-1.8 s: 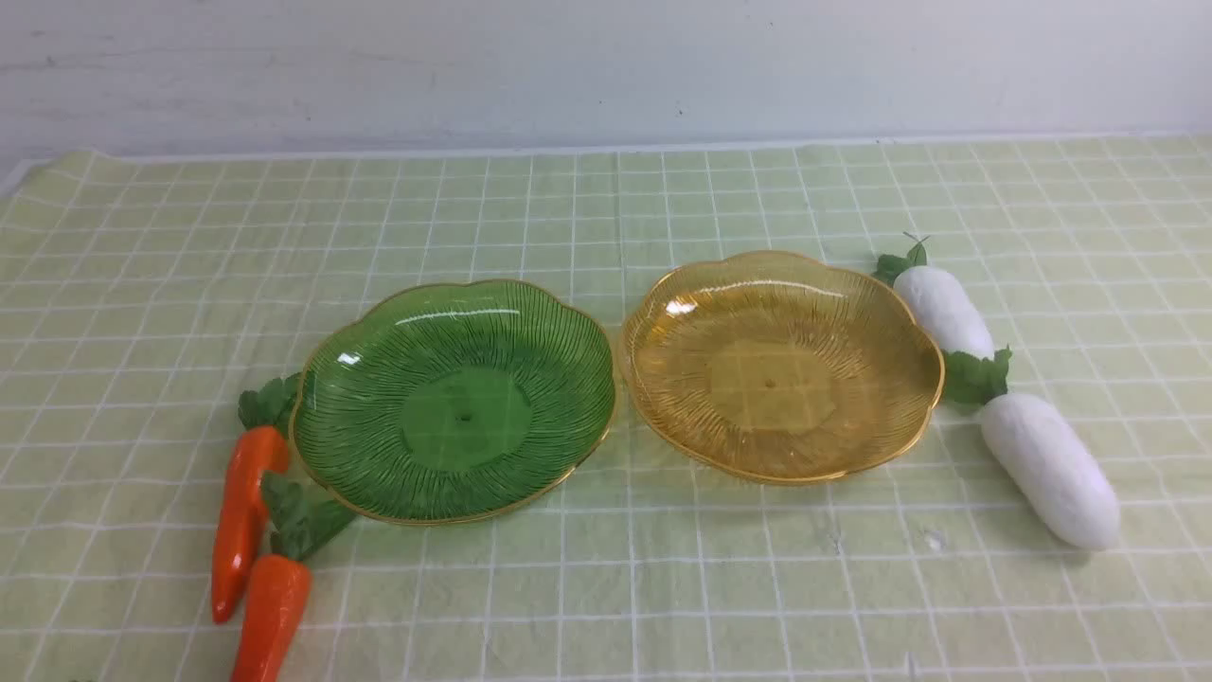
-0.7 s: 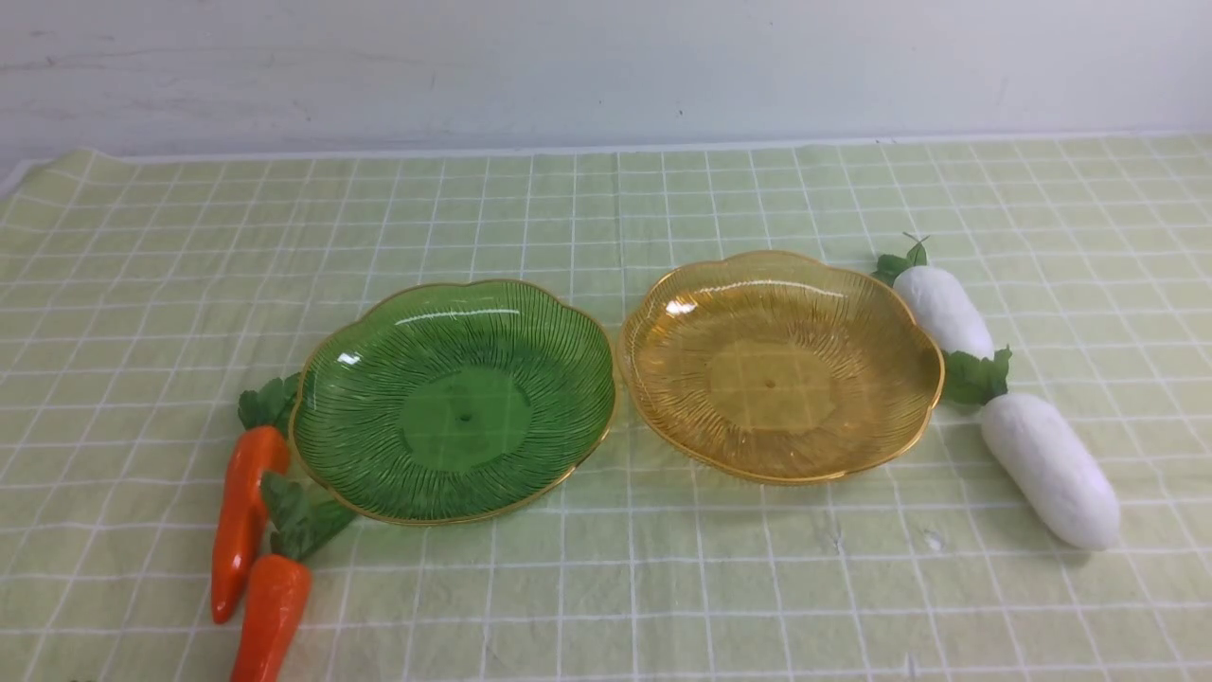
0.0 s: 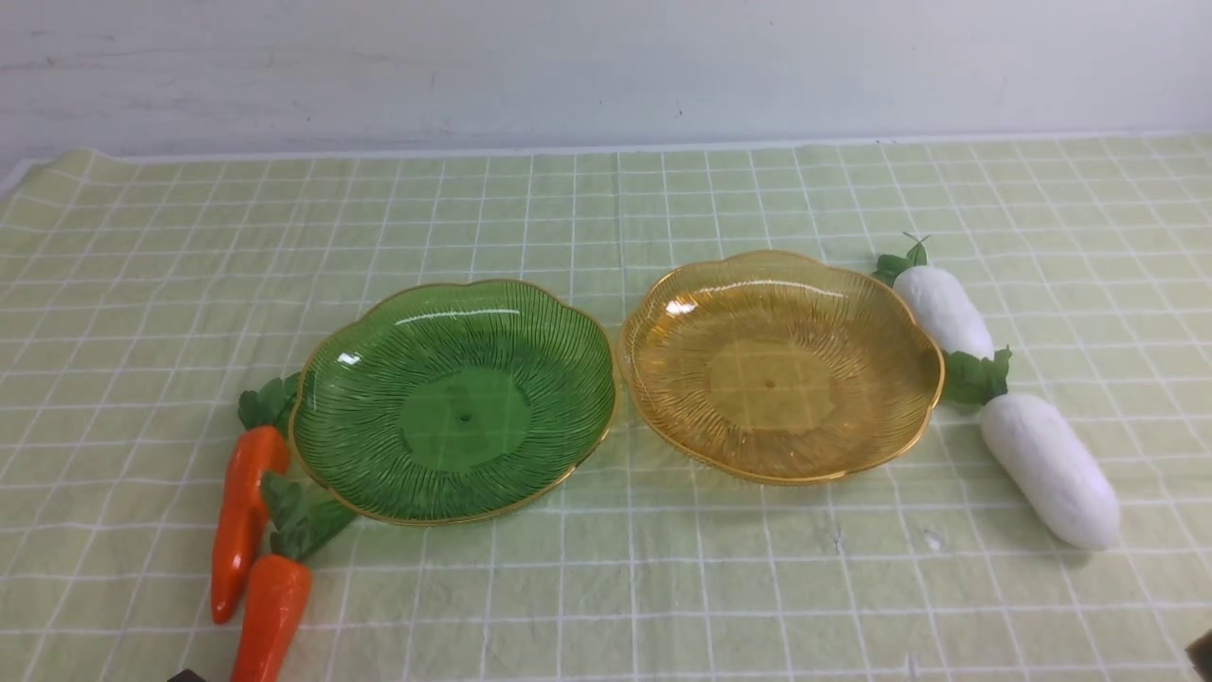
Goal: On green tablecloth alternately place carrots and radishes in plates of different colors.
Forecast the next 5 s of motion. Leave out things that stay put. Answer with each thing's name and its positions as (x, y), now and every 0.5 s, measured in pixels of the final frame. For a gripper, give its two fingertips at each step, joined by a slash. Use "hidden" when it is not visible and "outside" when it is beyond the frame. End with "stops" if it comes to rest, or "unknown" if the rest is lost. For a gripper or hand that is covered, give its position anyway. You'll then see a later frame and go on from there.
white radish: (1043, 462) (1043, 462) (1043, 462) (1041, 462) (1039, 462) (1064, 412) (1062, 341) (963, 351) (864, 362) (827, 367) (828, 368)
robot's left gripper: outside (182, 640)/(182, 640) outside outside stops
robot's right gripper: outside outside (1180, 661)/(1181, 661) (1084, 497)/(1108, 498) (1032, 490)/(1120, 474) (1044, 533)/(1111, 521) (972, 350)/(1042, 344) (857, 347)/(915, 340) (840, 376)/(912, 367) (888, 275)/(976, 250) (906, 265)/(979, 268)

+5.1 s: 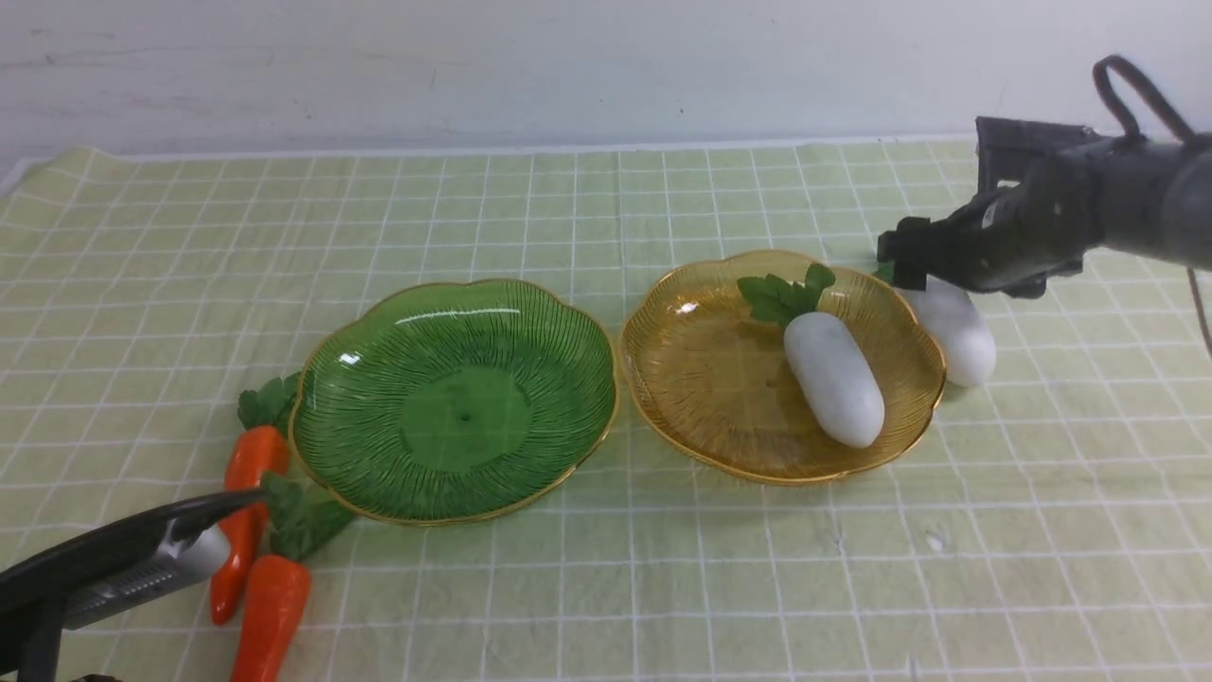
white radish: (941, 318) (946, 321) (1053, 257) (928, 297) (792, 359) (703, 349) (723, 350) stops
robot's left gripper: outside outside outside outside outside outside outside outside (132, 672)/(201, 659) outside/(309, 678) (215, 678)/(278, 673)
robot's right gripper: (902, 274)/(974, 278) (909, 293)/(977, 305) (1005, 262)/(1073, 268) (870, 269)/(937, 263) (779, 345)/(865, 324) (810, 255)/(868, 241) (1150, 332)/(1173, 323) outside outside outside outside

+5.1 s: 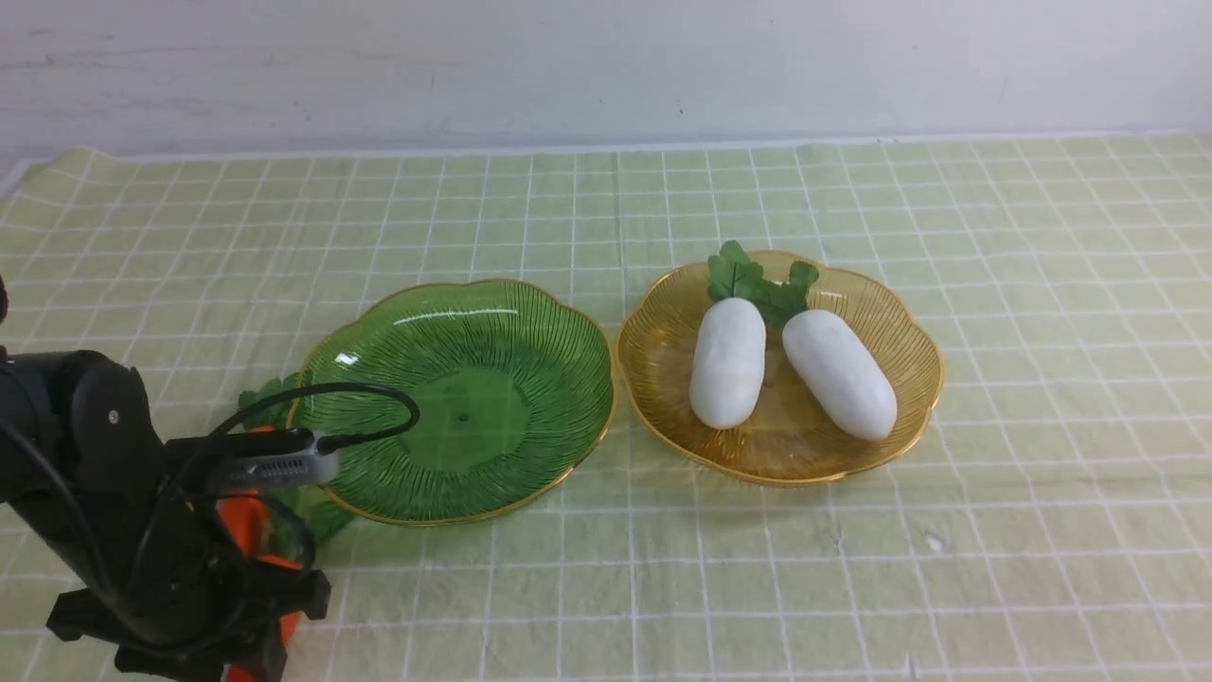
orange carrot: (271, 599) (256, 511) (351, 392) (430, 394) (441, 402) stops
orange carrot: (248, 500) (248, 500) (248, 500) (248, 500) (248, 500) (273, 468) (304, 427) (335, 386) (390, 405) stops
robot's left gripper: (225, 674)/(273, 670) (199, 600)/(236, 600) (334, 384)/(365, 379) (354, 383)/(415, 380) (191, 480)/(269, 492) (211, 531)/(260, 541) (101, 487)/(134, 494) (309, 433)/(339, 432) (359, 405)/(414, 404) (378, 433)/(382, 433) (373, 446)/(373, 446)

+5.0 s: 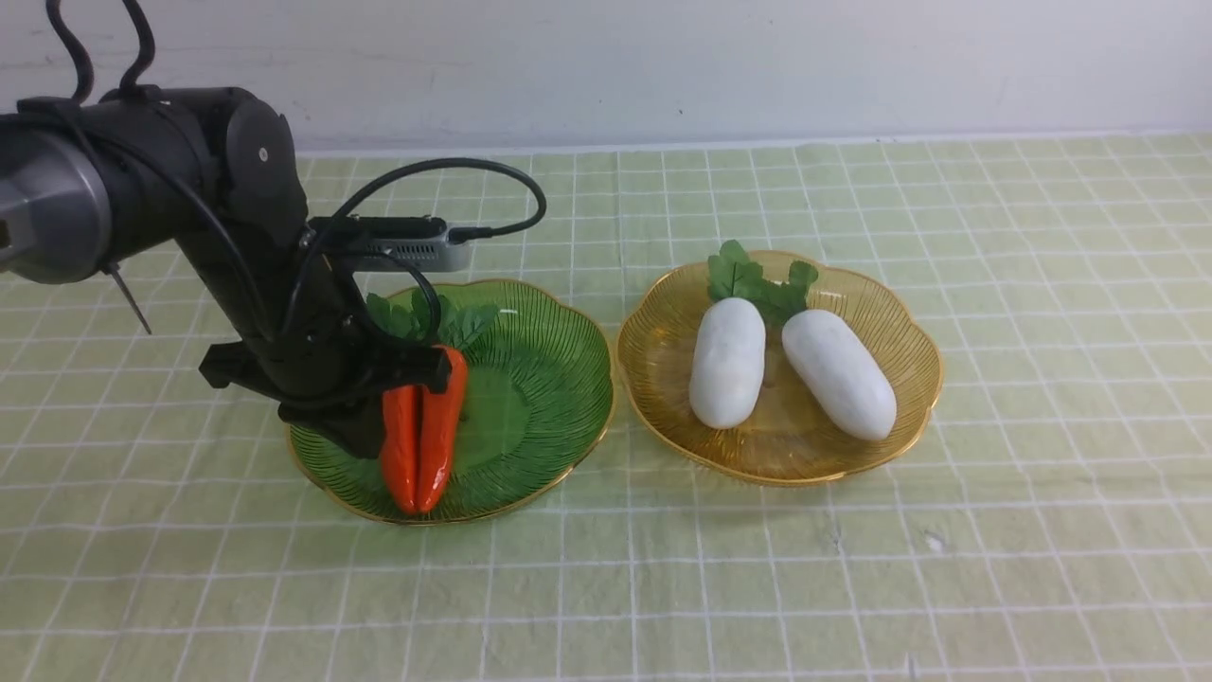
robot's left gripper: (373, 446)/(373, 446) (366, 458)/(366, 458) (357, 465)/(357, 465) (330, 358)/(330, 358) (190, 387)/(190, 387) (158, 566)/(158, 566) (176, 631)/(176, 631) (177, 664)/(177, 664) outside stops

